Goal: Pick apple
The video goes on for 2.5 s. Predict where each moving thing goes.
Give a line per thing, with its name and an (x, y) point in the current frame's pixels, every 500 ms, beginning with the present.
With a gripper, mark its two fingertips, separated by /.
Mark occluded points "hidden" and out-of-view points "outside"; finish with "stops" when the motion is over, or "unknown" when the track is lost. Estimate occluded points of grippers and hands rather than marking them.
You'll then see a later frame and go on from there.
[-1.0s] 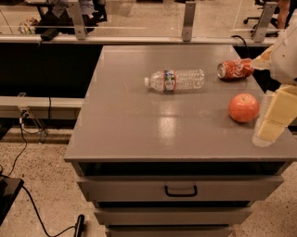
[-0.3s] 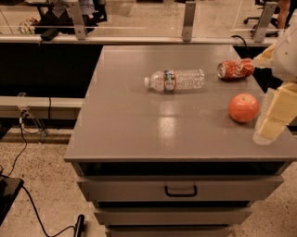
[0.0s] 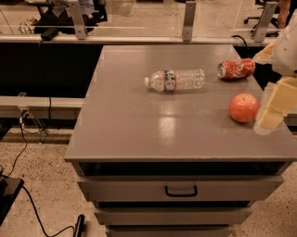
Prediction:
red apple: (244, 107) (244, 107) (244, 107) (244, 107) (244, 106) (250, 97)
robot gripper: (262, 131)/(255, 59) (255, 124)/(254, 64) (248, 124)/(251, 72) (242, 124)/(245, 87) (241, 121)/(244, 95) (247, 112)/(250, 87)

